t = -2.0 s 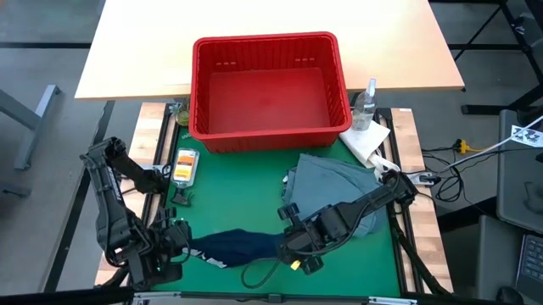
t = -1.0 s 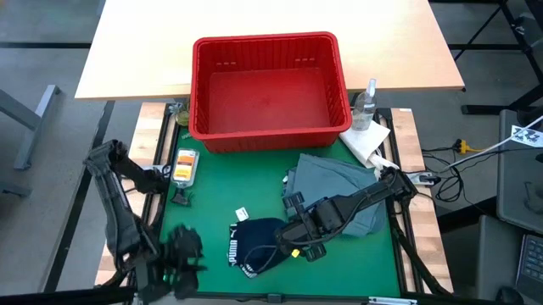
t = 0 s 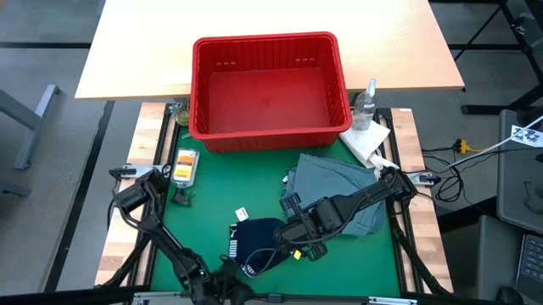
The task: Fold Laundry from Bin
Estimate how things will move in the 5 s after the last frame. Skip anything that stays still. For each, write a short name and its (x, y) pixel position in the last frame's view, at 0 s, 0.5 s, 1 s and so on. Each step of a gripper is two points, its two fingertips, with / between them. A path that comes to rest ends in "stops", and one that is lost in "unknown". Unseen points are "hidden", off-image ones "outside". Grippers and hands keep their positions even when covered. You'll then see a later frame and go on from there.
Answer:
navy boxer shorts: (257, 244) (257, 244) (257, 244) (257, 243) (258, 243) (254, 237) (247, 228) (241, 215) (236, 212) (230, 226) (227, 228)
left gripper: (235, 266)/(249, 283) (236, 264)/(249, 280) (237, 263)/(249, 280) (241, 263)/(250, 276) (246, 264)/(251, 270) (235, 252)/(238, 256) (213, 232)/(214, 236) (195, 213)/(195, 216) (186, 213)/(186, 217) (183, 233)/(183, 236) (182, 236)/(182, 239)
right gripper: (277, 235)/(278, 238) (277, 235)/(278, 238) (277, 235)/(278, 238) (277, 235)/(278, 238) (277, 235)/(278, 238) (275, 228)/(276, 232) (272, 217)/(273, 221) (269, 205)/(270, 208) (267, 196)/(269, 201) (265, 205)/(268, 218) (253, 249)/(258, 265)

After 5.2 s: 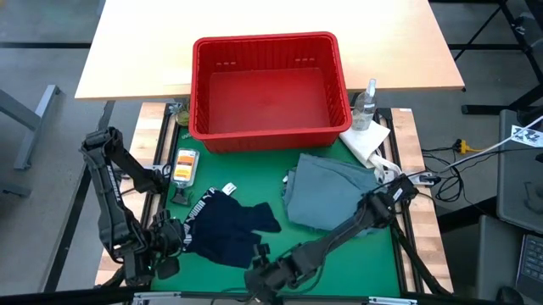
navy boxer shorts: (227, 228) (227, 228) (226, 228) (226, 229) (226, 229) (226, 229) (227, 231) (224, 231) (222, 207) (222, 169) (224, 161)
left gripper: (182, 236)/(182, 240) (181, 241)/(181, 245) (179, 244)/(179, 248) (179, 245)/(179, 248) (179, 245)/(179, 248) (179, 245)/(179, 248) (182, 247)/(182, 250) (179, 230)/(179, 233) (176, 192)/(176, 196) (177, 150)/(177, 153) (181, 148)/(182, 151)
right gripper: (248, 272)/(253, 288) (240, 262)/(243, 279) (238, 255)/(241, 271) (237, 255)/(239, 267) (236, 257)/(238, 265) (235, 259)/(236, 263) (238, 256)/(239, 259) (258, 225)/(259, 228) (274, 183)/(274, 186) (280, 145)/(280, 148) (284, 144)/(284, 147)

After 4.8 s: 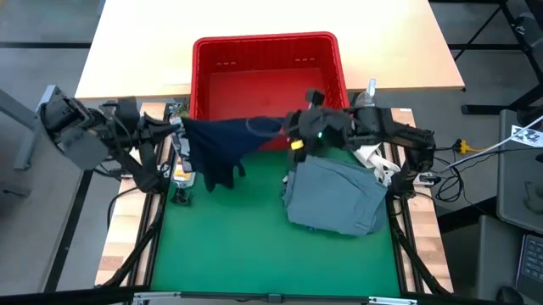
navy boxer shorts: (222, 146) (228, 184) (230, 220) (228, 250) (227, 256) (227, 256) (227, 256) (227, 252) (227, 246) (227, 238) (227, 239)
left gripper: (177, 125)/(178, 128) (186, 182)/(187, 186) (191, 237)/(191, 240) (189, 286)/(190, 289) (188, 294)/(189, 300) (188, 285)/(189, 299) (199, 269)/(199, 285) (205, 262)/(206, 276) (205, 256)/(206, 270) (204, 250)/(204, 263) (201, 275)/(201, 289)
right gripper: (283, 122)/(283, 125) (284, 177)/(285, 180) (284, 231)/(286, 235) (282, 285)/(285, 292) (274, 292)/(278, 303) (261, 276)/(267, 290) (262, 269)/(268, 282) (265, 262)/(270, 274) (264, 258)/(268, 269) (262, 254)/(266, 265) (258, 281)/(262, 292)

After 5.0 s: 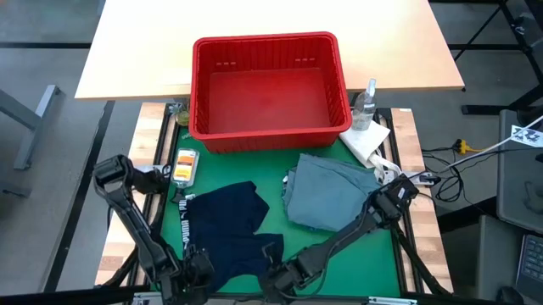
left gripper: (201, 275)/(201, 289) (202, 280)/(203, 292) (199, 279)/(199, 292) (203, 277)/(203, 291) (215, 270)/(215, 285) (206, 276)/(206, 291) (204, 276)/(204, 291) (197, 245)/(197, 261) (191, 222)/(191, 238) (189, 210)/(187, 227) (190, 203)/(184, 218)
right gripper: (258, 281)/(262, 292) (260, 284)/(265, 295) (265, 285)/(270, 296) (261, 268)/(266, 280) (244, 221)/(250, 235) (243, 187)/(249, 202) (242, 182)/(249, 196) (242, 185)/(246, 192) stops

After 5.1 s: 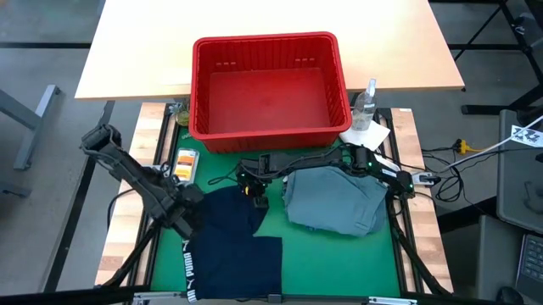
navy boxer shorts: (229, 244) (229, 244) (229, 244) (229, 244) (229, 244) (229, 244) (230, 244) (231, 249) (232, 254) (234, 260) (234, 261)
left gripper: (190, 202)/(183, 216) (191, 199)/(182, 211) (190, 201)/(183, 209) (188, 203)/(186, 207) (189, 204)/(187, 208) (192, 210)/(190, 213) (195, 216)/(194, 219) (194, 231)/(193, 235) (192, 248)/(191, 252) (190, 266)/(190, 270) (189, 267)/(188, 276)
right gripper: (243, 188)/(244, 191) (243, 188)/(244, 191) (243, 188)/(244, 191) (243, 188)/(244, 191) (244, 190)/(245, 193) (248, 198)/(250, 202) (253, 207)/(254, 210) (257, 230)/(259, 233) (262, 257)/(264, 260) (266, 284)/(269, 287) (260, 281)/(266, 290)

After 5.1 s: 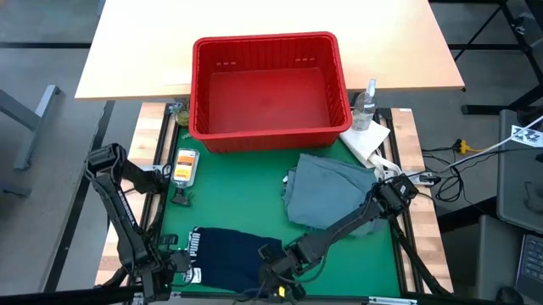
left gripper: (189, 266)/(187, 277) (190, 258)/(187, 275) (192, 253)/(189, 272) (188, 250)/(185, 269) (186, 248)/(181, 269) (189, 248)/(183, 271) (195, 249)/(188, 270) (198, 252)/(193, 268) (200, 255)/(196, 266) (201, 258)/(199, 262) (204, 255)/(203, 258)
right gripper: (259, 280)/(266, 290) (262, 275)/(268, 287) (267, 280)/(273, 291) (269, 275)/(274, 285) (271, 273)/(273, 279) (271, 274)/(272, 278) stops

